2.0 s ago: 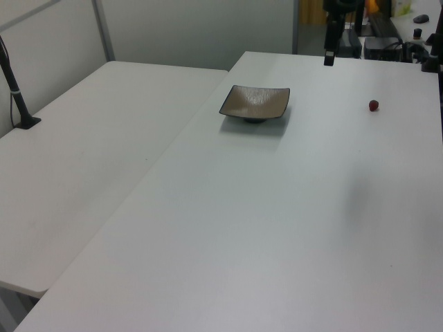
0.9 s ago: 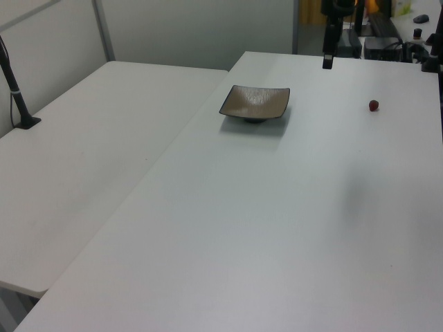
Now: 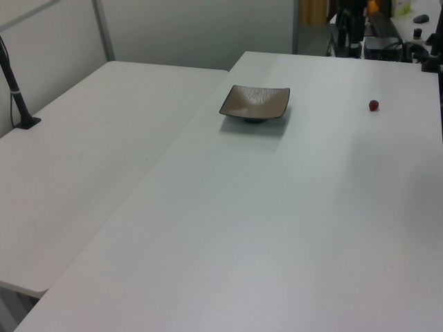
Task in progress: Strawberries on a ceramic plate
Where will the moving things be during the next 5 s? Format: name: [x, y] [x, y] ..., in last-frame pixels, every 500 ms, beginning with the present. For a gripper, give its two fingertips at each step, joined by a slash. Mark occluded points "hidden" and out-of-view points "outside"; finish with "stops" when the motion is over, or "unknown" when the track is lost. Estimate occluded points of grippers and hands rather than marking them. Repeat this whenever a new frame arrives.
gripper: [341, 47]/[351, 57] [356, 51]/[368, 61] [363, 59]/[376, 70] [369, 64]/[383, 74] [371, 74]/[386, 84] [372, 81]/[387, 90] [369, 93]/[383, 104] [369, 97]/[383, 108] [370, 99]/[382, 108] [371, 100]/[381, 108] [373, 103]/[379, 108]

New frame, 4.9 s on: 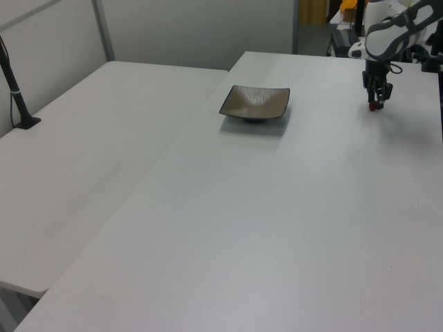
red strawberry: [374, 106] [373, 106] [374, 85] [375, 57] [359, 46] [343, 47] [318, 46] [294, 56] [277, 71] [262, 86] [259, 96]
gripper: [372, 102]/[380, 108] [374, 104]/[378, 108] [374, 84]/[379, 87] [376, 54]/[382, 57] [362, 40]/[366, 44] [346, 46]/[348, 50] [321, 46]/[321, 50] [297, 56]/[296, 61] [281, 71]/[279, 76] [266, 86]/[264, 92] [264, 90]/[261, 99]

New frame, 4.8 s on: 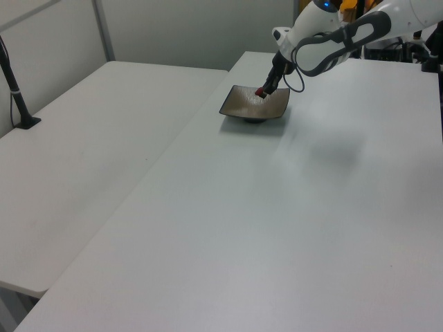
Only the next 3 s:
red strawberry: [260, 92] [257, 104] [255, 109] stops
gripper: [264, 91]/[262, 97] [266, 85]/[261, 100] [269, 74]/[265, 90] [303, 45]/[299, 55] [329, 29]/[319, 35] [329, 35]/[317, 43] [324, 43]/[313, 53]

